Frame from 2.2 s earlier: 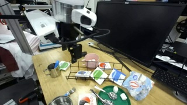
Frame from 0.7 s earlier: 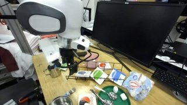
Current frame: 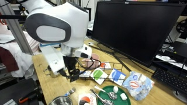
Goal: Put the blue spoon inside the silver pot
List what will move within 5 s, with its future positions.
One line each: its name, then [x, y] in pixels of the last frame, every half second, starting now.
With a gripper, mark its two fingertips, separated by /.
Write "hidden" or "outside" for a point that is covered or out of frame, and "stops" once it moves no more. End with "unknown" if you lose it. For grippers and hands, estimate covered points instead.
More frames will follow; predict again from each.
blue-handled utensil: [65, 96] [65, 96] [65, 96] [65, 96] [65, 96] [65, 96] [65, 96] [65, 96] [64, 96] [61, 96] [54, 96]
gripper: [72, 81]/[64, 70] [73, 90]/[65, 80] [74, 90]/[66, 80] [70, 95]/[63, 84] [72, 98]/[65, 87] [73, 100]/[65, 89] [73, 100]/[65, 89] [71, 100]/[64, 90] [70, 99]/[67, 93] [69, 97]/[67, 93] [63, 95]/[60, 91]

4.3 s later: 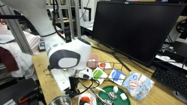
blue-handled utensil: [64, 96] [57, 96] [50, 97] [43, 96] [38, 94] [36, 96] [38, 102] hidden [54, 104] hidden hidden
gripper: [70, 98]/[67, 94] [66, 96]/[64, 92] [60, 96]/[58, 91] [50, 97]/[47, 92] [47, 94]/[43, 89] [43, 99]/[41, 92] outside/[42, 99] outside/[45, 103] outside/[54, 104] outside outside/[58, 99]

